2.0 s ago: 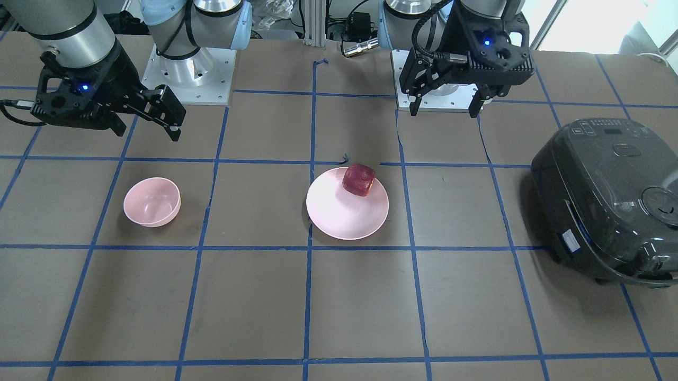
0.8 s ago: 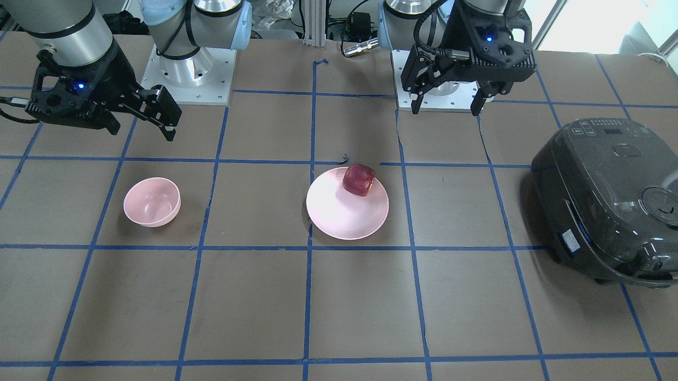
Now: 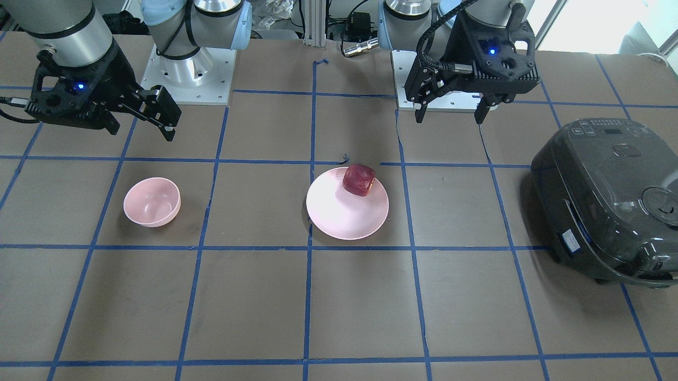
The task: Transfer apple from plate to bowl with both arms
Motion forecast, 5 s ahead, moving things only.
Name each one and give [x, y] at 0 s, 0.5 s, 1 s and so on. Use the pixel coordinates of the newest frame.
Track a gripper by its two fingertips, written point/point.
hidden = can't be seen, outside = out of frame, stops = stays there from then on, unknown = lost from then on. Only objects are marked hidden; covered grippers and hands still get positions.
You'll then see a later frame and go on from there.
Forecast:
dark red apple: [359, 179] [359, 179] [359, 179] [359, 179] [359, 179] [359, 179] [358, 180] [357, 180] [356, 181] [353, 187] [351, 192]
small pink bowl: [151, 202] [151, 202] [151, 202] [151, 202] [151, 202] [151, 202] [151, 202] [151, 202] [152, 202] [162, 206] [171, 208]
robot's left gripper: [474, 120]/[420, 120] [468, 126]/[415, 125] [463, 129]/[410, 126] [461, 129]/[408, 126] [422, 142]/[374, 134] [387, 164]/[348, 153] [374, 172]/[341, 160] [371, 181]/[342, 170] [371, 187]/[343, 176] [368, 191]/[341, 183] [368, 190]/[336, 187]
robot's right gripper: [170, 137]/[119, 131] [171, 136]/[121, 130] [171, 137]/[121, 131] [171, 137]/[121, 131] [162, 151]/[113, 145] [117, 173]/[70, 175] [130, 202]/[90, 204] [148, 205]/[112, 207] [145, 209]/[124, 210] [133, 210]/[132, 210] [168, 211]/[166, 211]

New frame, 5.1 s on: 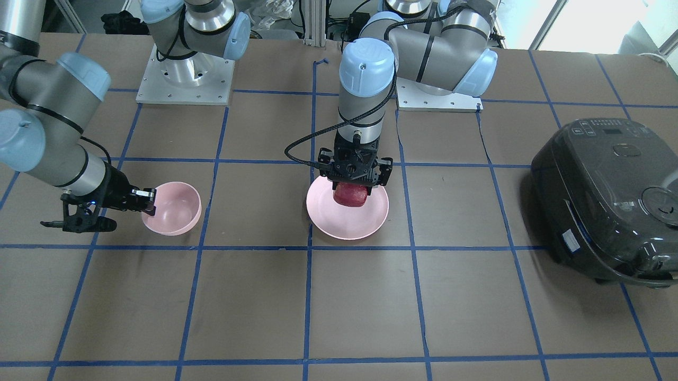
dark red apple: [351, 192] [346, 186] [341, 181] [299, 186] [259, 192] [257, 196] [255, 200] [252, 204] [250, 208] stops
small pink bowl: [171, 208] [211, 206] [250, 203] stops
robot's left gripper: [369, 188]/[336, 186] [367, 178]/[333, 180] [359, 176]/[326, 180] [333, 175]/[301, 182] [275, 185]/[245, 194] [266, 188]/[237, 197] [269, 192]/[241, 201] [265, 196]/[237, 205] [275, 199]/[235, 208] [315, 184]/[270, 186] [383, 129]/[333, 125]
robot's right gripper: [178, 210]/[176, 210] [226, 205]/[224, 205] [232, 205]/[226, 206] [211, 211]/[178, 211] [142, 201]/[95, 199] [129, 199]/[82, 196] [130, 198]/[83, 196] [128, 199]/[80, 196] [122, 199]/[74, 196] [125, 189]/[72, 188] [168, 164]/[112, 163]

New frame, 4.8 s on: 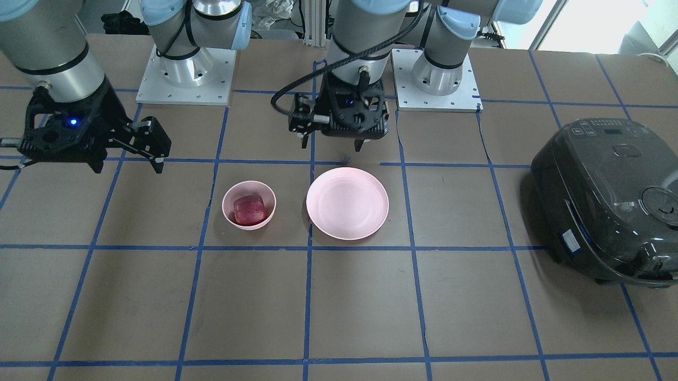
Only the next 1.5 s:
robot's left gripper: [352, 151]/[303, 149] [426, 114]/[374, 109] [464, 128]/[410, 123] [468, 130]/[414, 126]
robot's right gripper: [156, 170]/[101, 170] [170, 158]/[113, 157] [166, 148]/[109, 146] [166, 148]/[109, 146]

